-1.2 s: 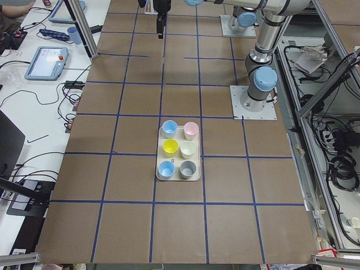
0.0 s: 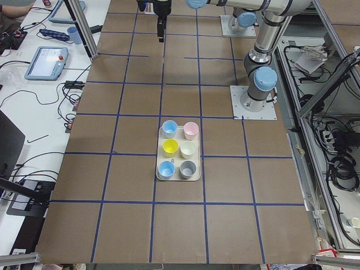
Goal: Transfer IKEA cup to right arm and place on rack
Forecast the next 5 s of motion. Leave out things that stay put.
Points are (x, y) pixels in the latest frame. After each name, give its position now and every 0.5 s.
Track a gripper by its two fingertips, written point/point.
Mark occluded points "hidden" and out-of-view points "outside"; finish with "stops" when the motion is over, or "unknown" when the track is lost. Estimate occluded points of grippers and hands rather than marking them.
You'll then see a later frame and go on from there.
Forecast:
light blue cup: (166, 169) (166, 169) (166, 169) (166, 169) (166, 169) (166, 169) (166, 169) (166, 169) (166, 169) (160, 160) (153, 150)
robot's left gripper: (161, 44)/(163, 32) (158, 61)/(162, 48) (152, 96)/(159, 82) (151, 134)/(160, 119) (153, 163)/(162, 147) (153, 178)/(162, 162) (157, 185)/(165, 168) (159, 183)/(166, 168) (162, 177)/(164, 173) (161, 172)/(161, 172) (150, 163)/(150, 162)

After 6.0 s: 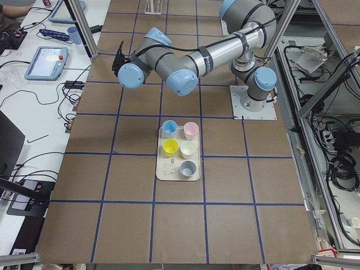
light blue cup: hidden hidden (158, 12) (161, 5) hidden hidden hidden hidden hidden hidden hidden
robot's left gripper: (147, 67)/(147, 66) (153, 35)/(153, 34) (161, 15)/(161, 15) (164, 7)/(164, 6) (166, 2)/(166, 2) outside outside stops

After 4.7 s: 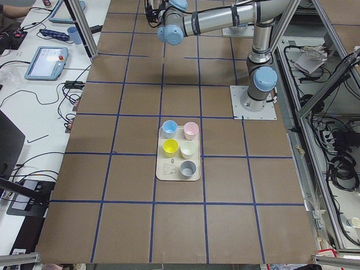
robot's left gripper: outside outside outside outside outside outside outside (164, 2)/outside (165, 12)/(164, 3) (164, 23)/(164, 13) (162, 48)/(162, 35)

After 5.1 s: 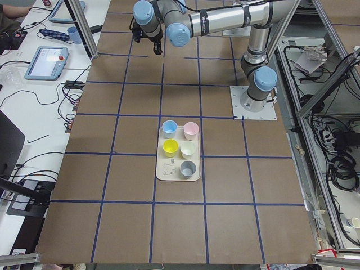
robot's left gripper: (161, 52)/(161, 39) (158, 50)/(161, 39) (162, 43)/(165, 33) (166, 42)/(167, 31) (167, 43)/(169, 31) stops

